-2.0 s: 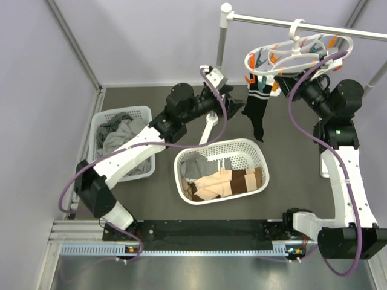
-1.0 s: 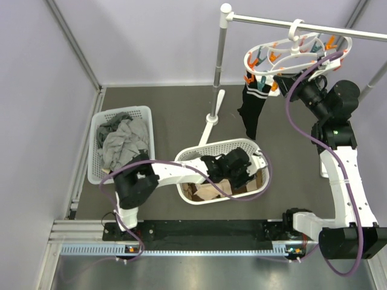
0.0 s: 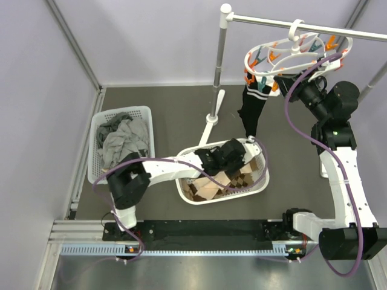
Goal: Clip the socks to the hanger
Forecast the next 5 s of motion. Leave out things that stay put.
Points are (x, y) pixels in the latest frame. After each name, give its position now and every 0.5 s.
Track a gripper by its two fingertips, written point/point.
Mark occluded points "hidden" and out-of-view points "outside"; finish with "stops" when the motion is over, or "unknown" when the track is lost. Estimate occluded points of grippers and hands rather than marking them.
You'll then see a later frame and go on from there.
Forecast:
beige and brown striped sock: (228, 177) (227, 164) (229, 167) (227, 171) (226, 174) (226, 174) (225, 167) (234, 149) (254, 131) (258, 119) (258, 116)
robot's left gripper: (237, 165)/(237, 165) (233, 154)/(233, 154) (225, 163)/(225, 163) (220, 161)/(225, 168) (229, 159)/(232, 165) (230, 166)/(230, 166) (230, 152)/(230, 152) (239, 132)/(239, 132) (263, 112)/(263, 112) (263, 101)/(263, 101) (265, 95)/(265, 95)

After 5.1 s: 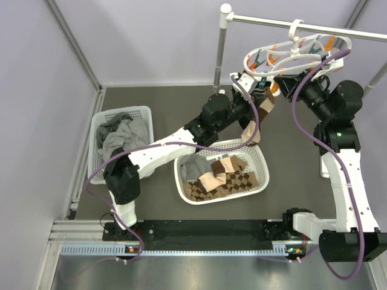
beige and brown striped sock: (258, 116) (258, 116) (258, 112) (259, 111) (260, 115) (260, 112) (253, 109) (251, 108) (251, 109) (253, 109) (263, 107)
black sock with white stripes: (250, 105) (250, 105) (250, 104) (250, 104) (250, 103) (248, 102) (243, 98) (241, 97) (241, 97) (242, 98) (244, 102)
robot's left gripper: (265, 96)/(265, 96) (266, 96)/(266, 96) (268, 88)/(268, 88) (269, 88)/(269, 88) (270, 89)/(270, 89) (262, 87)/(262, 87) (256, 83)/(256, 83) (256, 84)/(256, 84) (255, 84)/(255, 84) (255, 85)/(256, 85) (248, 92)/(254, 98)
robot's right gripper: (275, 77)/(278, 76) (275, 77)/(278, 76) (275, 77)/(278, 76) (275, 77)/(278, 76) (268, 83)/(281, 79) (290, 85)/(315, 80) (290, 87)/(312, 84) (288, 77)/(308, 71) (285, 73)/(302, 67) (290, 72)/(293, 71) (290, 75)/(293, 74)

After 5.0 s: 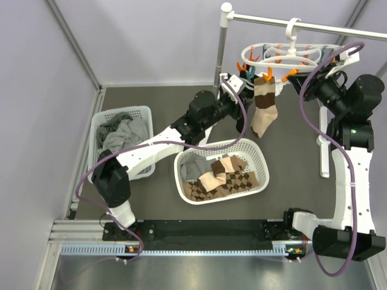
beige and brown striped sock: (221, 172) (221, 172) (221, 172) (221, 172) (221, 172) (221, 172) (221, 172) (227, 161) (248, 135) (267, 117) (271, 110)
robot's left gripper: (246, 93)/(253, 99) (247, 90)/(258, 106) (236, 118)/(245, 135) (219, 149)/(227, 162) (226, 157)/(231, 164) (227, 161)/(229, 164) (228, 163)/(228, 163) (230, 147)/(230, 147) (255, 114)/(255, 114) (270, 101)/(270, 101) (274, 90)/(274, 90)

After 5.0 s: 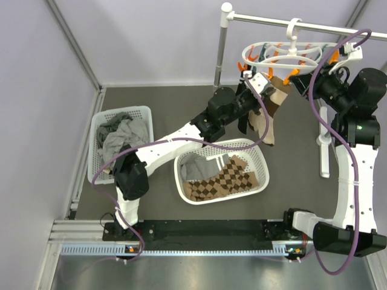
beige and brown striped sock: (272, 109) (270, 107) (271, 105) (272, 104) (271, 102) (267, 101) stops
black sock with white stripes: (244, 100) (242, 100) (241, 100) (243, 98) (241, 94) (237, 91) stops
robot's left gripper: (274, 89)/(274, 89) (275, 83)/(275, 83) (278, 83)/(278, 83) (279, 84)/(279, 84) (273, 82)/(274, 82) (269, 80)/(269, 81) stops
robot's right gripper: (292, 76)/(294, 76) (291, 77)/(294, 76) (290, 77)/(293, 76) (286, 78)/(298, 76) (304, 80)/(325, 76) (297, 79)/(315, 76) (294, 77)/(312, 73) (297, 77)/(319, 69) (286, 87)/(304, 81) (294, 83)/(313, 79) (290, 79)/(309, 72)

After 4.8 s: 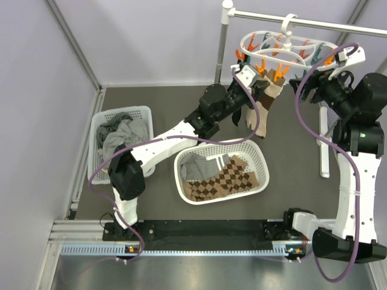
beige and brown striped sock: (267, 103) (266, 104) (266, 104) (267, 105) (272, 107) stops
gray sock with white stripes: (206, 169) (206, 169) (206, 169) (206, 169) (206, 169) (206, 169) (206, 169) (206, 169) (206, 169) (207, 166) (210, 159)
robot's left gripper: (267, 81)/(268, 82) (267, 82)/(268, 83) (267, 82)/(267, 83) (267, 83)/(267, 83) (261, 86)/(266, 91) (243, 98)/(254, 111) (224, 138)/(234, 149) (215, 159)/(220, 164) (219, 163)/(220, 164) (220, 155)/(220, 155) (218, 144)/(218, 144)
robot's right gripper: (292, 79)/(311, 73) (287, 77)/(305, 70) (289, 74)/(305, 68) (290, 74)/(298, 71) (292, 74)/(298, 74) (292, 75)/(297, 75) (291, 77)/(295, 77) stops

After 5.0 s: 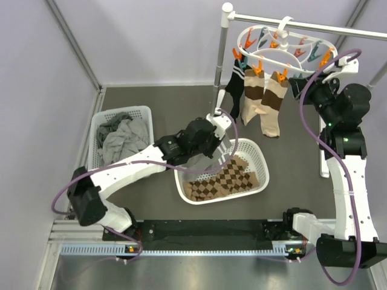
white round clip hanger: (286, 50) (286, 51) (287, 53) (285, 53) (284, 54) (283, 54) (281, 54) (279, 54) (277, 54) stops
beige and brown striped sock: (253, 97) (254, 97) (254, 98) (254, 97) (253, 97) (252, 97) (250, 97) (249, 96) (245, 95) stops
beige and brown striped sock: (272, 105) (273, 105) (274, 106) (272, 106) (272, 105) (271, 105) (270, 103) (269, 102) (264, 102) stops
gray sock with white stripes: (210, 158) (240, 136) (268, 118) (271, 114) (271, 112) (271, 112) (270, 110) (269, 109) (273, 114) stops
black sock with white stripes: (236, 88) (237, 89) (237, 91) (236, 92) (235, 93) (234, 93) (233, 93) (231, 93) (228, 92) stops
robot's left gripper: (218, 144)/(218, 144) (241, 117)/(241, 117) (266, 105)/(266, 105) (269, 94)/(269, 94) (272, 95)/(272, 95) (274, 95)/(274, 95) (275, 93)/(275, 93) (269, 92)/(269, 92) (270, 99)/(270, 99) stops
robot's right gripper: (291, 79)/(295, 79) (291, 77)/(295, 77) (290, 75)/(295, 75) (288, 76)/(292, 75) (287, 75)/(291, 74) (286, 75)/(290, 74) (284, 74)/(288, 74) (282, 73)/(286, 72) (280, 74)/(284, 73) stops

